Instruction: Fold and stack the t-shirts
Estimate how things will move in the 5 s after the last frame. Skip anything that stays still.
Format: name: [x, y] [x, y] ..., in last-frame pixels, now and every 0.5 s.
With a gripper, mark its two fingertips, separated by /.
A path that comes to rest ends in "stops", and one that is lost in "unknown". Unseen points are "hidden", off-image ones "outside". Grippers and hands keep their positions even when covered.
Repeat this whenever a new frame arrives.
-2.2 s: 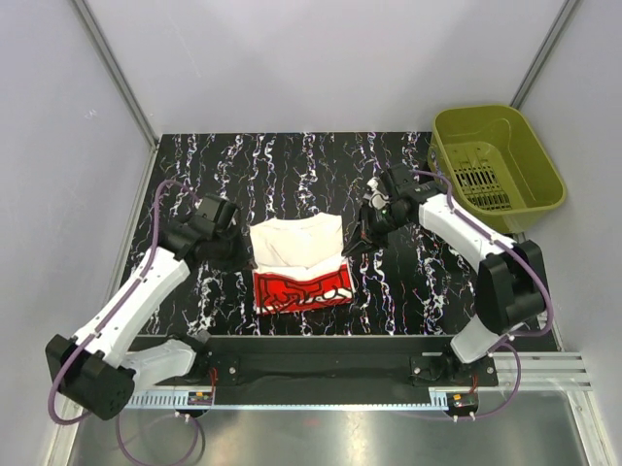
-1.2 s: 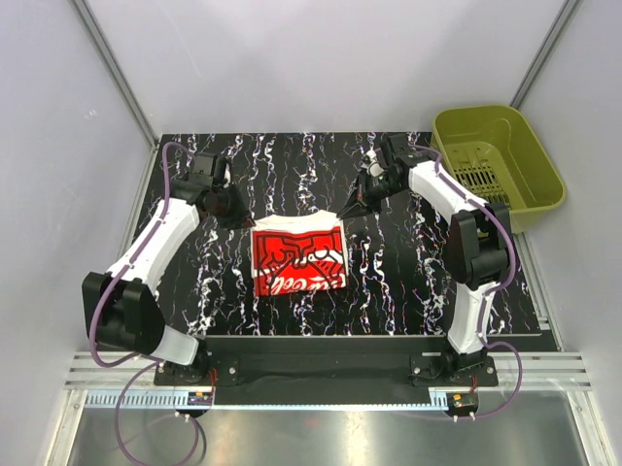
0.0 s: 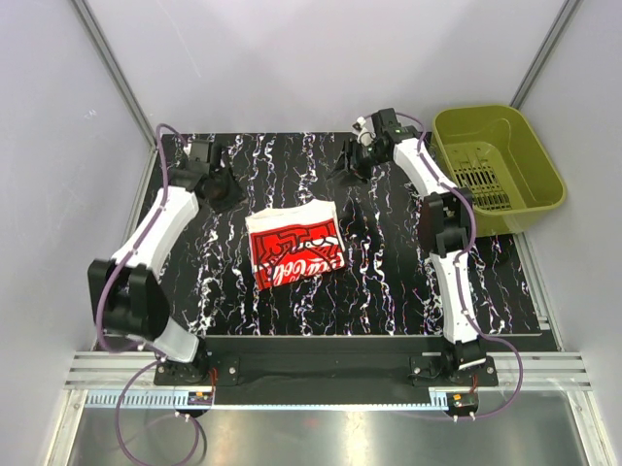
white t-shirt with red Coca-Cola print: [295, 244] [295, 244] [296, 252] [293, 266] [293, 266] [294, 267] [294, 267] [294, 267] [296, 267] [298, 267] [303, 266]
robot's left gripper: [236, 206]/[247, 201] [283, 257]/[289, 255] [273, 259]/[277, 259] [257, 240]/[267, 243] [306, 218]/[325, 218] [302, 245]/[322, 245] [307, 250]/[314, 250] [310, 249]/[310, 249] [312, 242]/[312, 242] [318, 244]/[318, 244] [328, 241]/[328, 241]
robot's right gripper: [328, 181]/[337, 187] [316, 190]/[320, 193] [325, 218]/[327, 219] [339, 286]/[342, 288] [353, 257]/[365, 264] [364, 263]/[378, 271] [360, 259]/[372, 267] [333, 241]/[333, 241] [318, 254]/[318, 254] stops

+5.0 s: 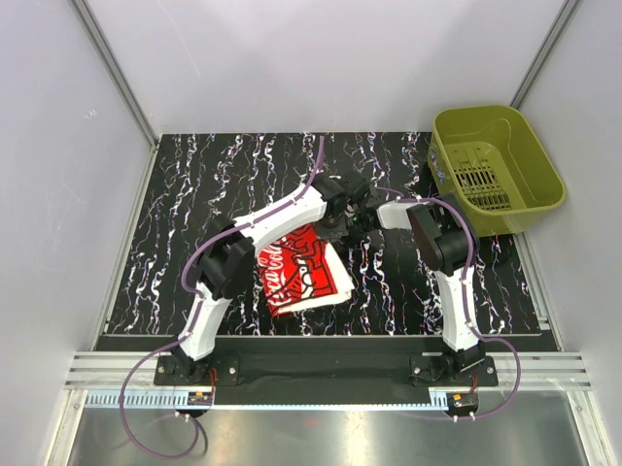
robot's left gripper: [329, 241]/[329, 241] [329, 247]/[329, 247] [326, 242]/[345, 243] [294, 232]/[304, 232] [316, 236]/[323, 236] [323, 204]/[343, 203] [318, 226]/[336, 226] [322, 225]/[333, 226] [328, 223]/[328, 223] [320, 223]/[337, 225] [284, 232]/[300, 234]
robot's right gripper: [318, 254]/[318, 254] [322, 254]/[322, 254] [359, 234]/[362, 236] [349, 275]/[358, 281] [347, 293]/[359, 299] [348, 288]/[361, 294] [349, 286]/[361, 291] [348, 287]/[355, 291] [352, 294]/[352, 294] [350, 302]/[351, 302] [351, 304]/[359, 308]

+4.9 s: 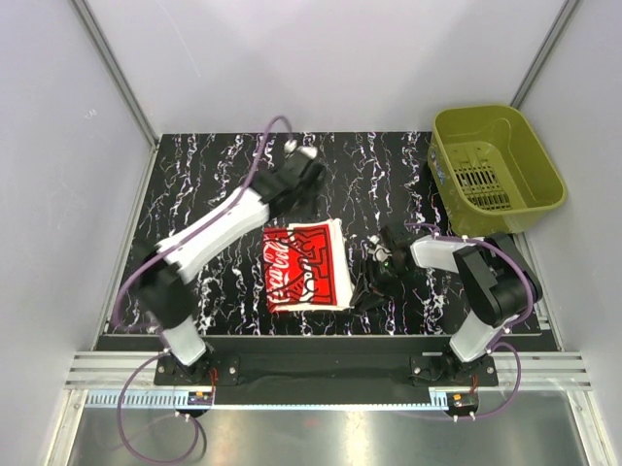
white t-shirt with red Coca-Cola print: [307, 266] [303, 268] [303, 278] [303, 290] stops
robot's left gripper: [295, 214]/[312, 216] [281, 279]/[287, 280] [319, 298]/[331, 300] [277, 270]/[294, 266] [249, 267]/[271, 260] [253, 269]/[273, 263] [250, 297]/[262, 291] [251, 285]/[263, 280] [268, 263]/[273, 260] [267, 261]/[272, 258] [281, 285]/[287, 283]
robot's right gripper: [351, 304]/[359, 308] [345, 286]/[351, 289] [329, 228]/[340, 231] [342, 261]/[354, 266] [337, 262]/[349, 267] [338, 264]/[346, 268] [339, 267]/[346, 270] [339, 269]/[345, 272] [320, 263]/[322, 263] [342, 278]/[342, 278] [329, 291]/[329, 291]

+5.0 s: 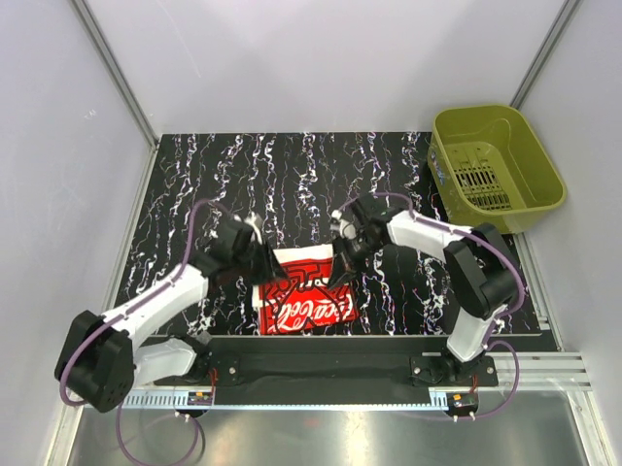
white t-shirt with red Coca-Cola print: [303, 289] [307, 290] [310, 290] [310, 291] [311, 291] [311, 291] [317, 291] [292, 270] [243, 219] [219, 184] [206, 170]
robot's left gripper: [281, 278]/[287, 276] [276, 315]/[279, 313] [283, 313]/[290, 310] [280, 327]/[283, 326] [248, 288]/[276, 278] [248, 282]/[275, 275] [268, 272]/[281, 267] [262, 245]/[262, 245] [218, 188]/[218, 188] [183, 155]/[183, 155] [175, 149]/[175, 149]
robot's right gripper: [329, 288]/[329, 288] [345, 319]/[345, 319] [348, 311]/[348, 311] [358, 327]/[358, 327] [346, 292]/[355, 295] [352, 304]/[361, 306] [353, 305]/[361, 307] [352, 307]/[361, 310] [353, 305]/[361, 306] [359, 285]/[367, 288] [362, 266]/[370, 270]

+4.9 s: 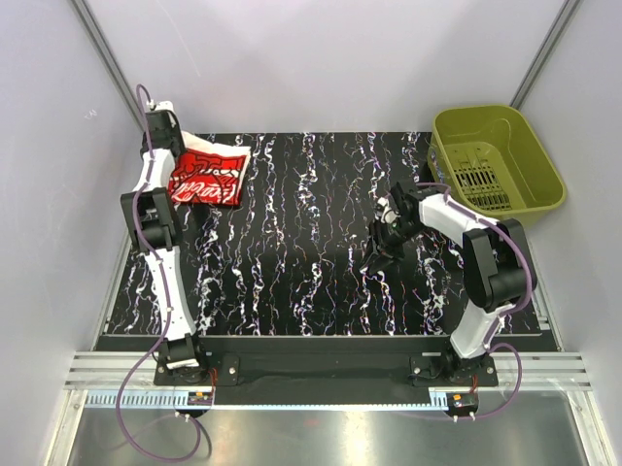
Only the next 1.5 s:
robot's left gripper: [175, 149]/[175, 149] [169, 143]/[169, 143] [163, 142]/[165, 141] [150, 154]/[172, 147]

